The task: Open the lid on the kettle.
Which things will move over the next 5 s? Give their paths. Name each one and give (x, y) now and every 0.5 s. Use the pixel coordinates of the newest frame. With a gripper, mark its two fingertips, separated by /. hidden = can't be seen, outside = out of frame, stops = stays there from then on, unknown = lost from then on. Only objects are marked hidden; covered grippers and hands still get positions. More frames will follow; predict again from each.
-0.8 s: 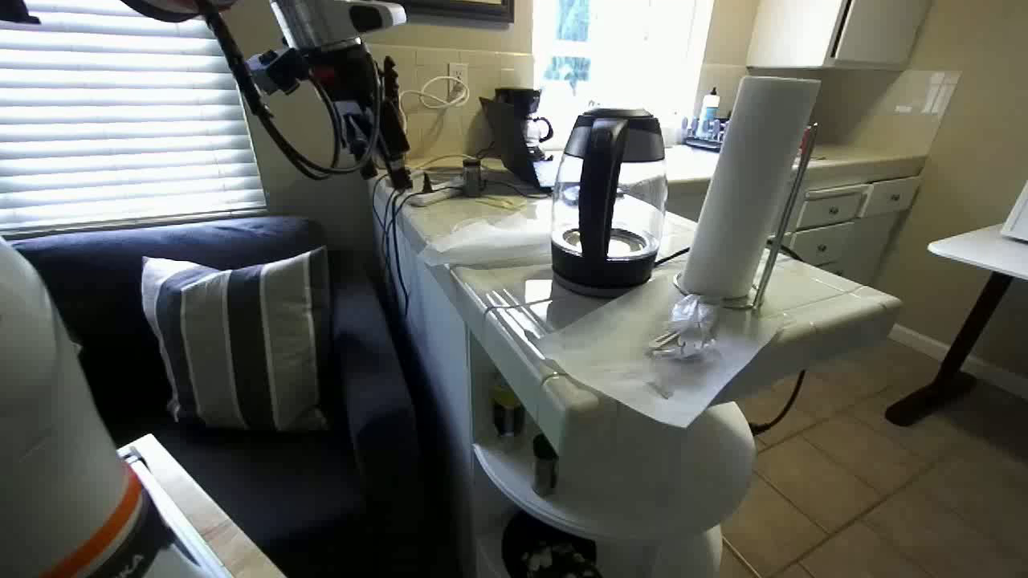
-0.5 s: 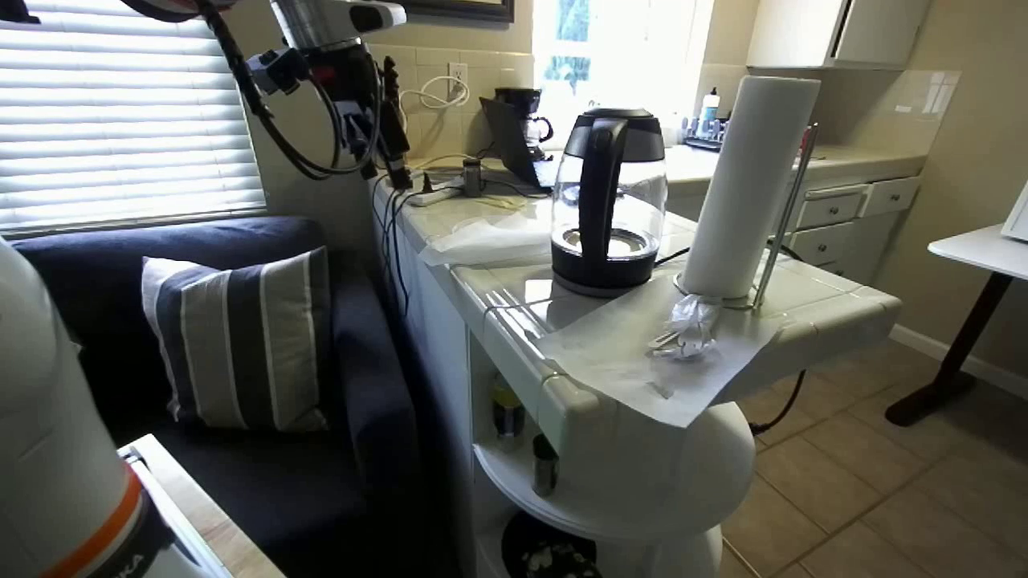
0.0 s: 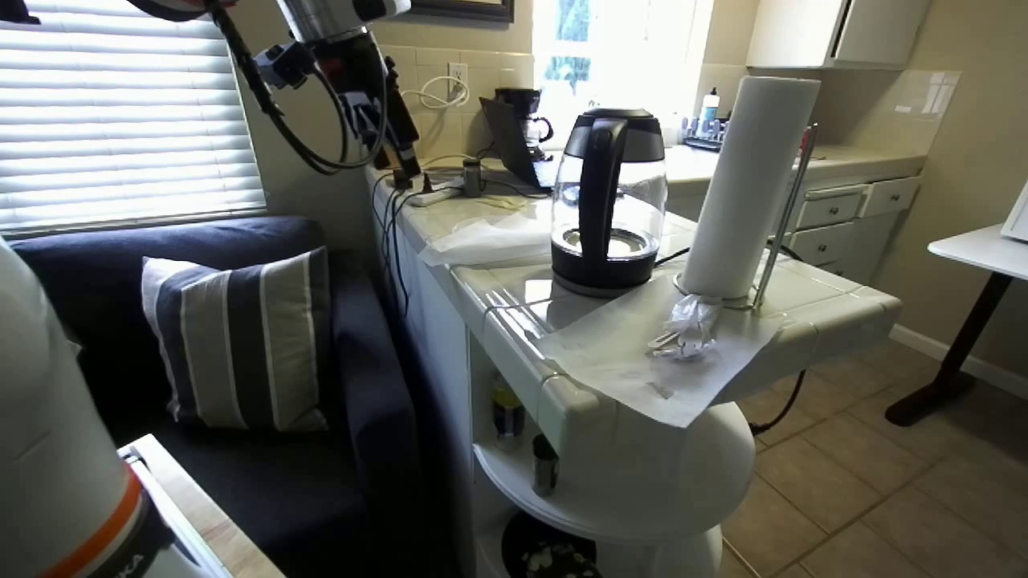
black round kettle lid: (617, 116) (617, 116) (617, 116) (617, 116) (617, 116) (617, 116) (617, 114) (618, 106) (620, 97) (620, 88) (620, 88)
gripper: (415, 174)/(387, 167) (469, 97)/(441, 94) (547, 34)/(521, 30) (580, 37)/(574, 37) (602, 61)/(602, 61) (617, 85)/(617, 85) (620, 99)/(620, 99) (616, 105)/(616, 105) (621, 85)/(621, 85) (597, 48)/(596, 48) (514, 107)/(513, 107)

